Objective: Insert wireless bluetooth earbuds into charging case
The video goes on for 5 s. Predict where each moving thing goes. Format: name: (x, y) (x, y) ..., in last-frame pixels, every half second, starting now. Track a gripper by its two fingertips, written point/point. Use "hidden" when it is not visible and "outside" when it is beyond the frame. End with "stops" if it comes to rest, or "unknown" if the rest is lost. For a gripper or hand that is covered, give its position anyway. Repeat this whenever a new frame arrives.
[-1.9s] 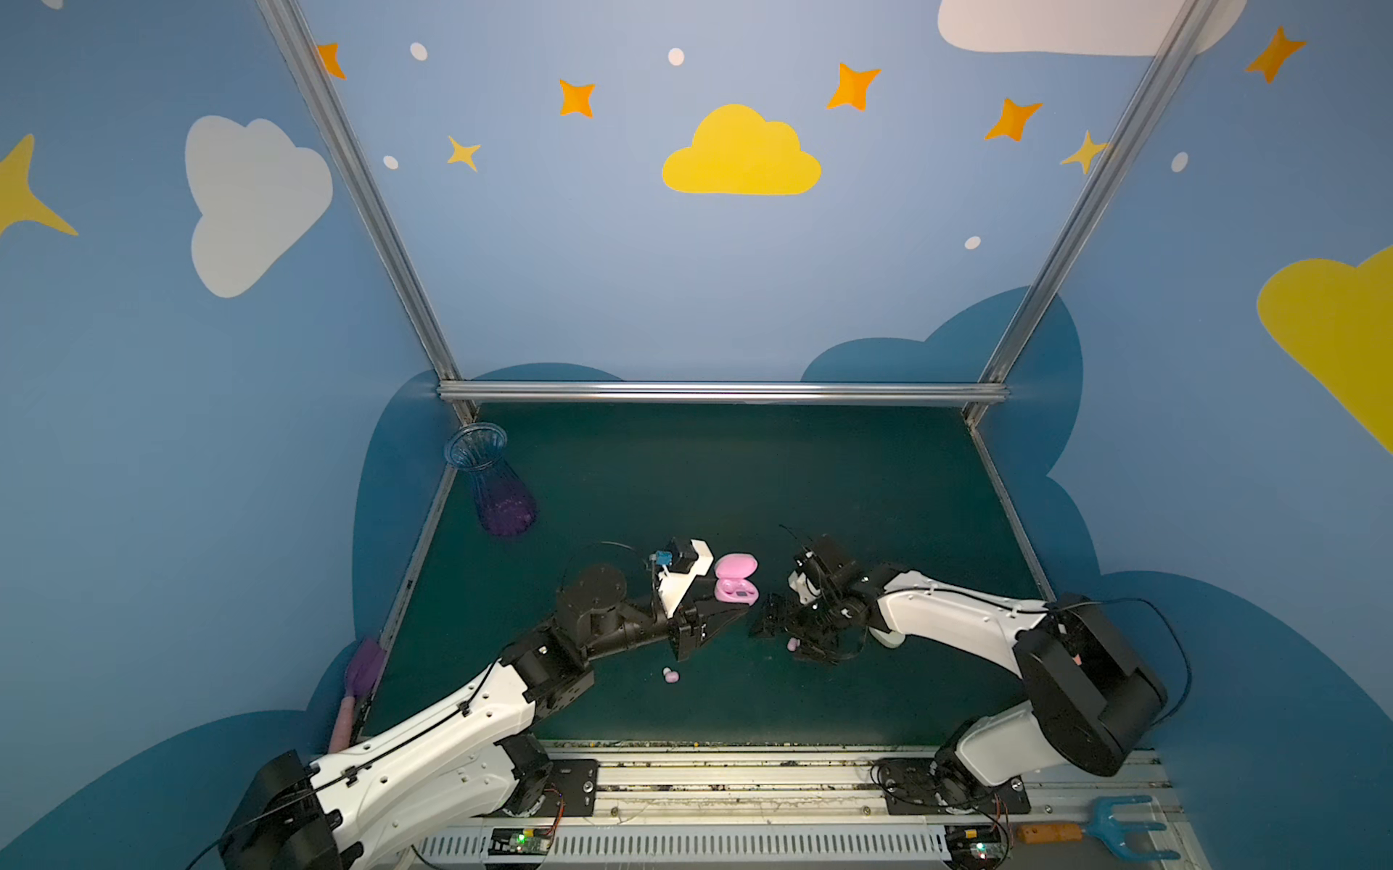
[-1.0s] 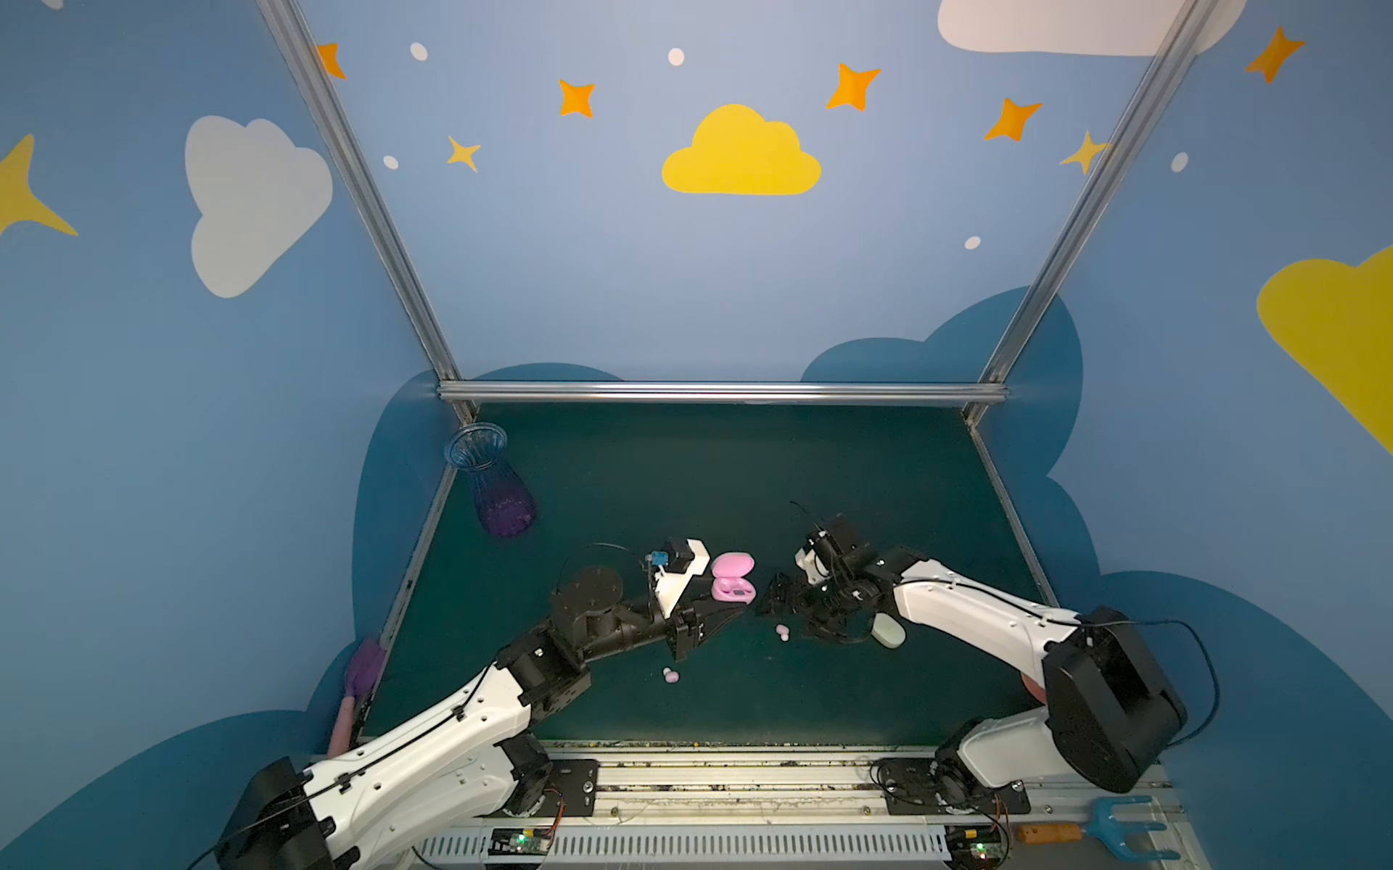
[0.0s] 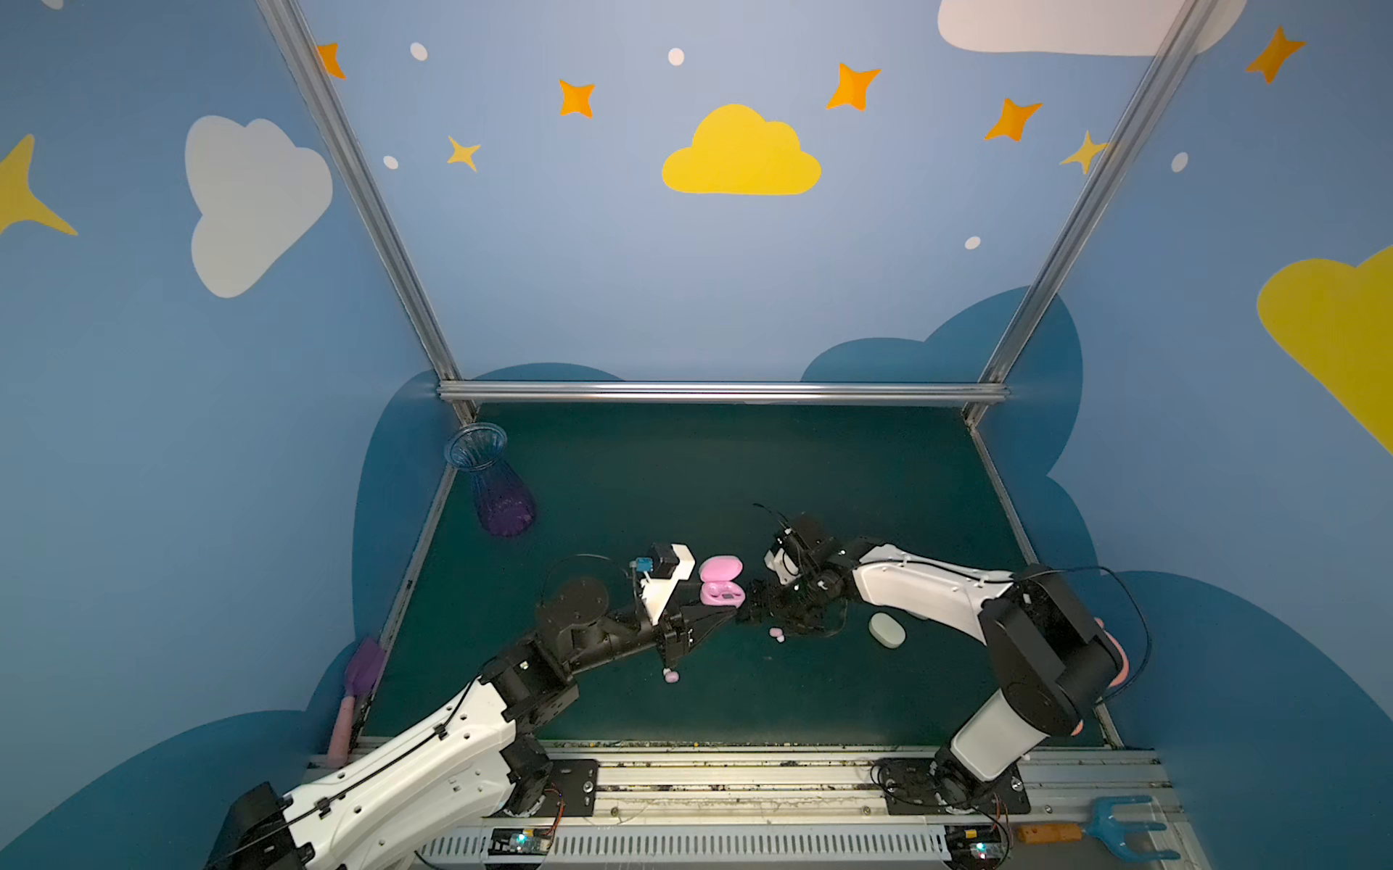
pink charging case: (720, 581) (718, 579) (716, 579) (711, 582) (707, 586) (707, 587) (706, 586) (707, 587) (729, 581) (773, 552) (801, 544)
pink earbud: (777, 635) (768, 642) (768, 642) (768, 642) (768, 642) (768, 643) (768, 645) (770, 644) (805, 583) (836, 542) (834, 563)
left gripper: (736, 609)/(727, 592) (734, 609)/(725, 592) (731, 609)/(723, 592) (728, 611)/(719, 593) (725, 614)/(716, 597) (724, 615)/(716, 598) (723, 614)/(714, 596) (725, 616)/(716, 598) (744, 609)/(736, 592) (784, 583)/(779, 563) (808, 574)/(805, 555)
right gripper: (742, 616)/(775, 633) (736, 622)/(770, 637) (749, 629)/(777, 639) (756, 632)/(777, 641) (760, 637)/(777, 642) (760, 640)/(777, 644) (761, 641)/(775, 645) (764, 639)/(777, 644) (801, 576)/(810, 583) (831, 533)/(836, 539) (827, 552)/(834, 561)

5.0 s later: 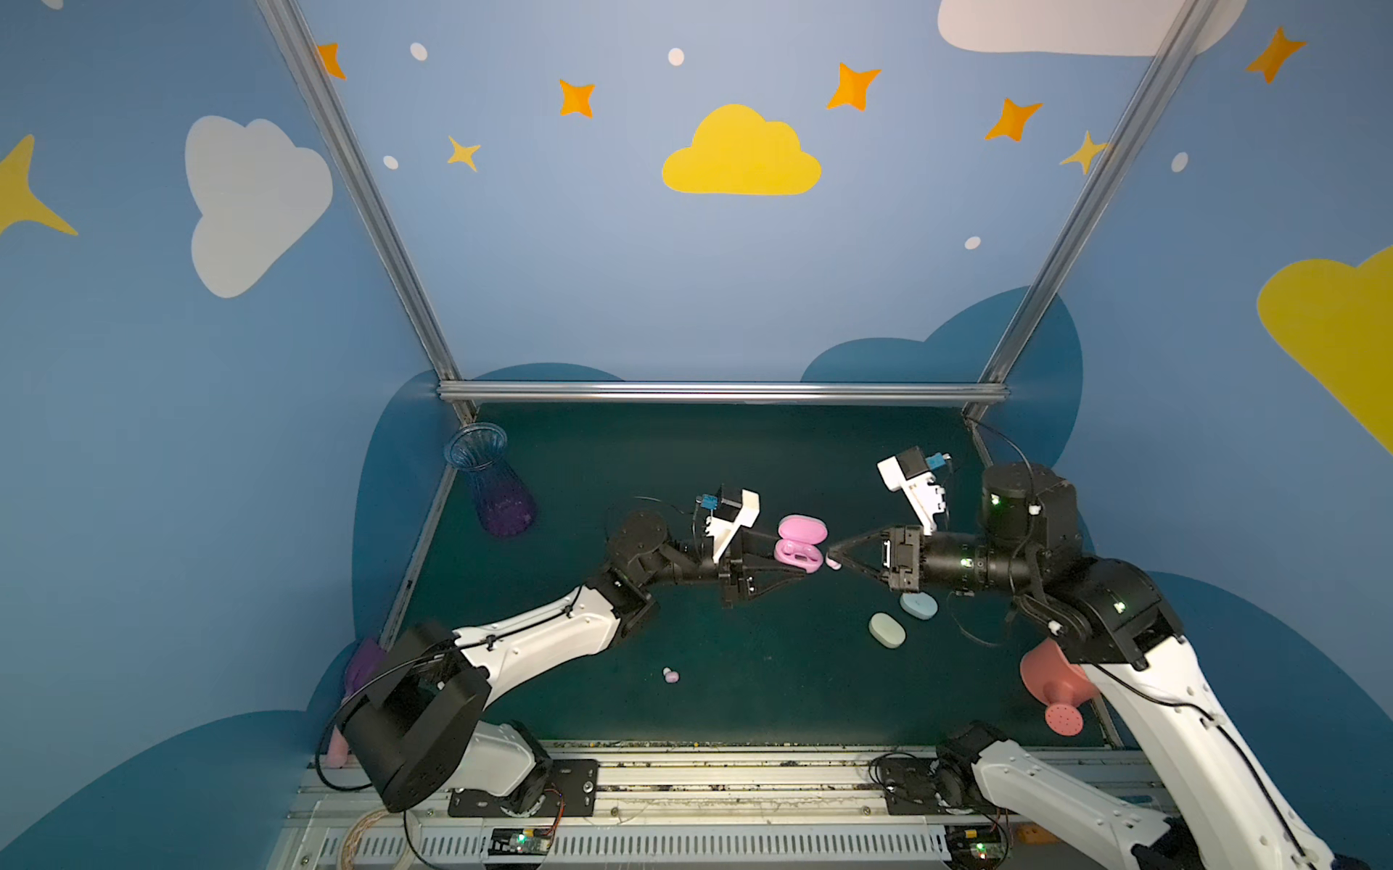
pink charging case: (801, 544) (800, 546) (799, 548) (797, 550) (797, 550) (798, 550) (790, 546) (744, 515) (692, 485) (671, 474) (664, 463)
pink earbud: (834, 563) (822, 559) (810, 555) (805, 556) (804, 558) (805, 560) (797, 558) (753, 530) (703, 498) (682, 485) (675, 474)
left gripper: (808, 574)/(805, 555) (807, 576)/(804, 557) (806, 578)/(803, 559) (804, 580)/(802, 560) (804, 581)/(802, 561) (805, 582)/(803, 561) (798, 576)/(795, 557) (757, 543)/(750, 526) (710, 511)/(698, 496) (690, 498)/(677, 485) (683, 487)/(670, 474)
right gripper: (827, 552)/(834, 561) (816, 549)/(822, 557) (805, 547)/(810, 553) (800, 549)/(805, 555) (800, 548)/(804, 556) (802, 546)/(805, 554) (805, 553)/(807, 563) (789, 606)/(794, 615) (718, 677)/(740, 695) (662, 688)/(690, 716) (645, 679)/(674, 706)

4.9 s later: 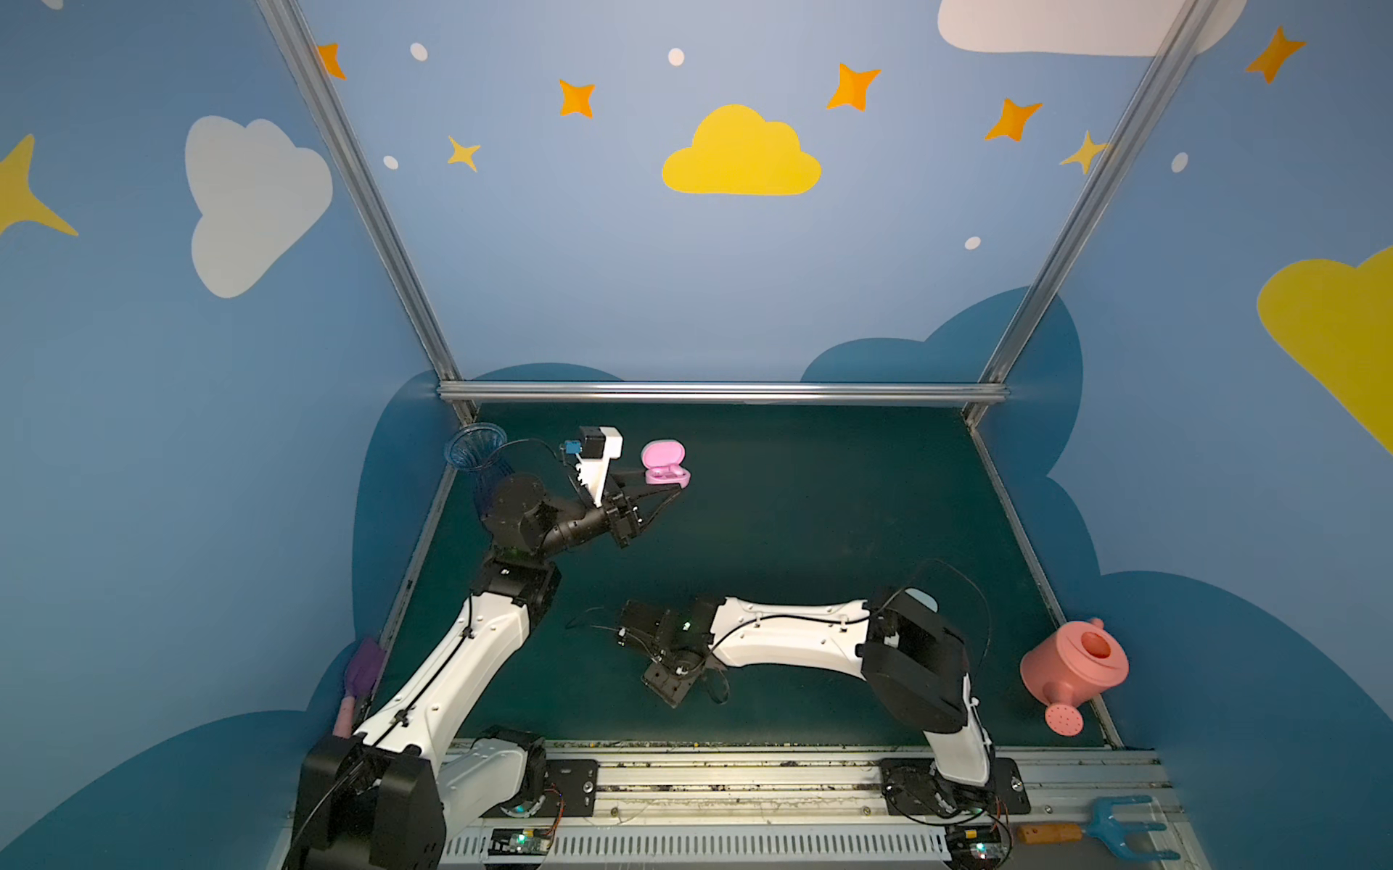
pink charging case: (664, 463) (664, 462) (664, 461) (664, 461) (657, 457) (646, 474) (632, 471) stops
pink earbud: (675, 474) (675, 473) (675, 472) (675, 472) (668, 468) (657, 485) (645, 480) stops
left gripper: (683, 487)/(670, 474) (682, 484)/(669, 471) (681, 483)/(668, 470) (681, 483)/(668, 470) (677, 478)/(664, 465) (666, 496)/(653, 483) (654, 491)/(641, 480) stops
right gripper: (644, 681)/(673, 707) (647, 674)/(678, 700) (648, 662)/(680, 687) (642, 648)/(673, 672) (651, 635)/(670, 659) (644, 637)/(659, 659) (643, 642)/(664, 657) (641, 648)/(666, 657) (642, 654)/(666, 657) (646, 657)/(666, 657) (653, 659)/(666, 659)

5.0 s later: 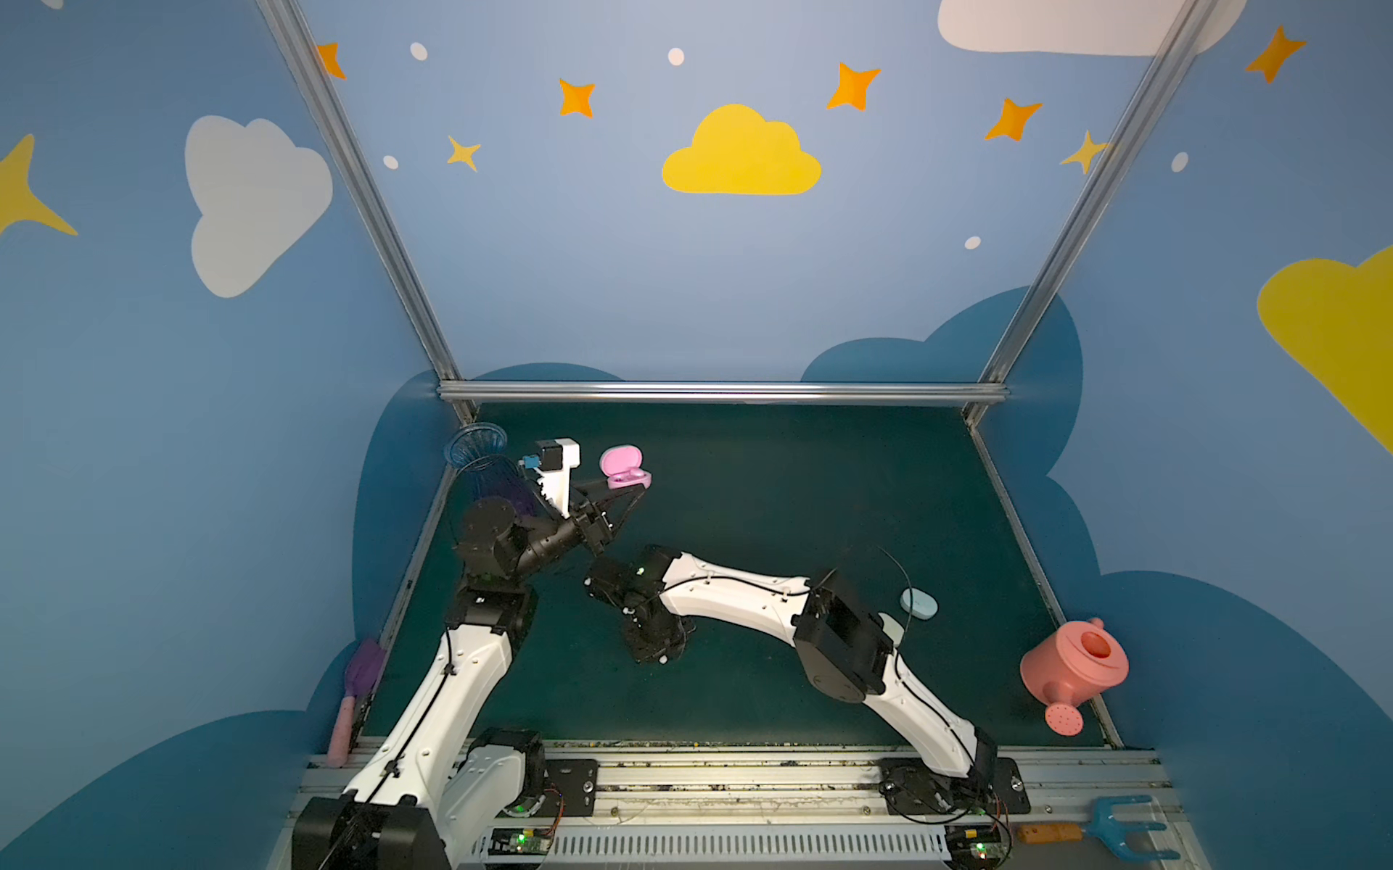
pink charging case: (623, 468) (625, 469) (635, 477) (675, 502) (724, 521) (754, 526) stops
pink earbud: (635, 478) (638, 480) (648, 486) (687, 514) (733, 534) (763, 539) stops
pink earbud: (662, 657) hidden hidden hidden (775, 533) (761, 519) (749, 522) (745, 531) stops
left gripper: (644, 489)/(631, 476) (647, 491)/(634, 478) (656, 497)/(643, 484) (693, 525)/(682, 510) (737, 546)/(728, 529) (764, 554)/(759, 536) stops
right gripper: (653, 659)/(666, 659) (667, 656)/(677, 658) (690, 636)/(699, 639) (735, 575)/(742, 581) (765, 534)/(770, 540) (757, 512)/(761, 519) (744, 516)/(749, 522) (739, 523)/(743, 529) (740, 524)/(744, 531) (744, 526)/(746, 532) (779, 514)/(781, 521)

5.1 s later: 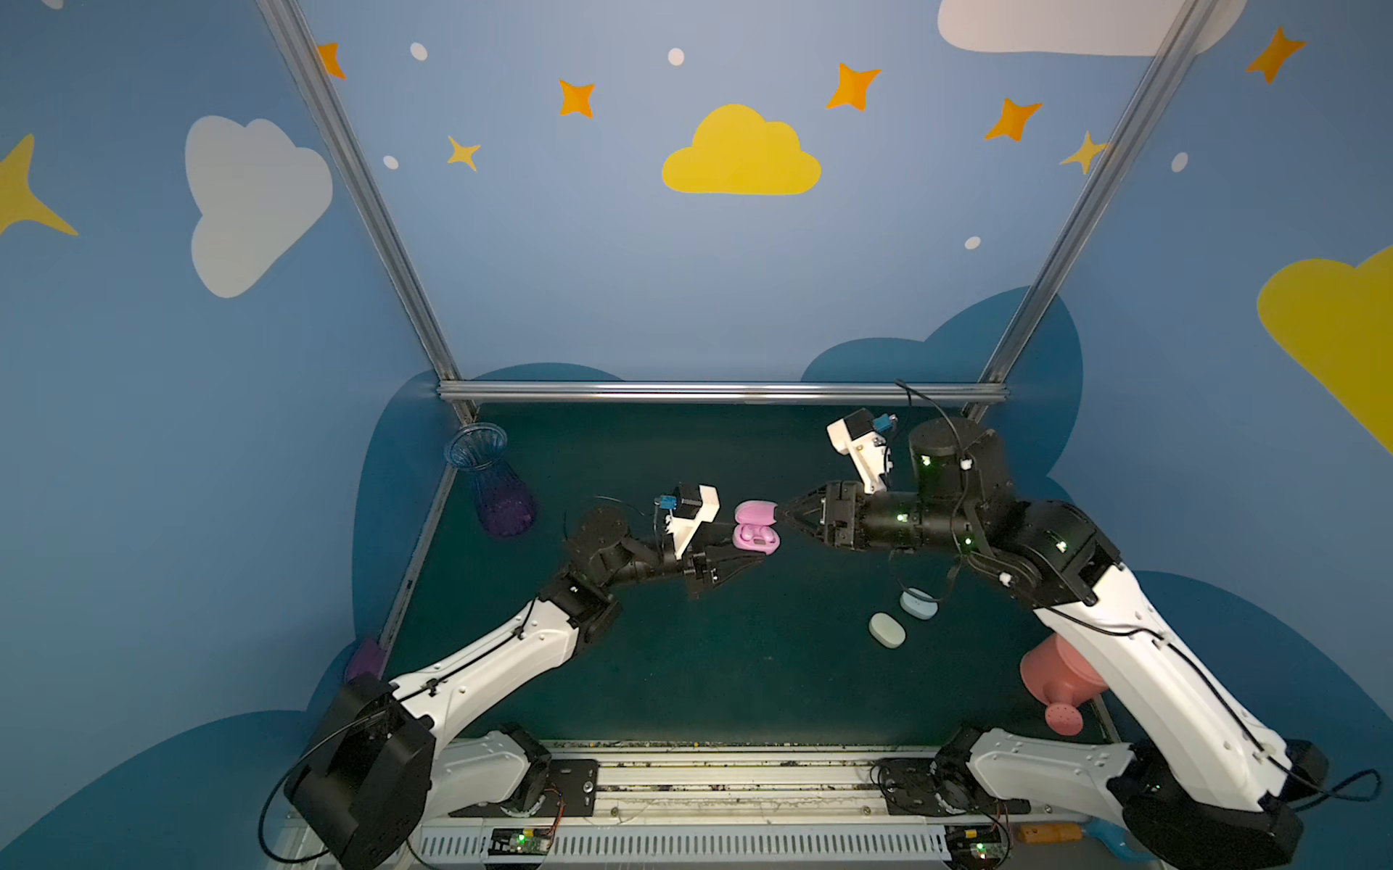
pink charging case: (755, 526) (758, 537) (760, 543) (759, 544) (757, 544) (764, 545) (798, 554) (826, 560) (847, 563) (847, 576) (847, 576)
left gripper: (766, 557)/(760, 539) (768, 561)/(763, 542) (768, 563)/(764, 545) (768, 563)/(764, 546) (769, 564)/(763, 544) (768, 567)/(757, 546) (753, 577)/(734, 568) (741, 585)/(717, 583) (731, 589)/(710, 587) (729, 583)/(707, 581) (705, 555)/(683, 559)
right gripper: (788, 511)/(790, 518) (769, 514)/(772, 521) (757, 523)/(763, 532) (747, 534)/(757, 545) (737, 539)/(751, 553) (743, 543)/(758, 560) (779, 547)/(794, 565) (810, 553)/(827, 570) (834, 559)/(855, 574) (831, 570)/(860, 583) (829, 557)/(868, 576)

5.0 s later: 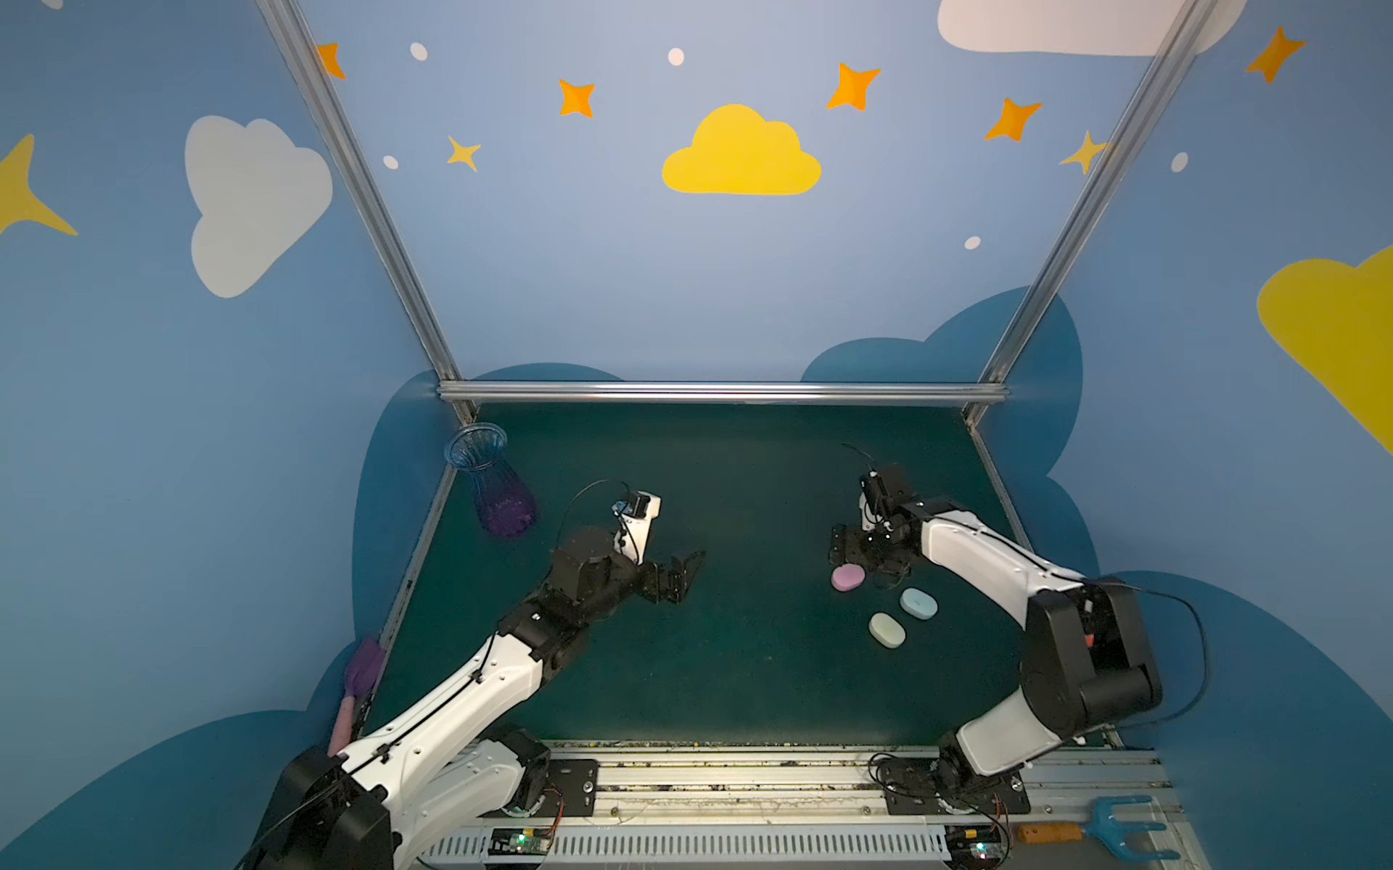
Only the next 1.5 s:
left gripper: (705, 555)/(683, 559) (636, 527)/(616, 537) (604, 537)/(584, 544) (590, 536)/(569, 542)
right gripper: (829, 557)/(868, 576) (866, 548)/(892, 564) (871, 550)/(893, 563) (879, 547)/(899, 562)

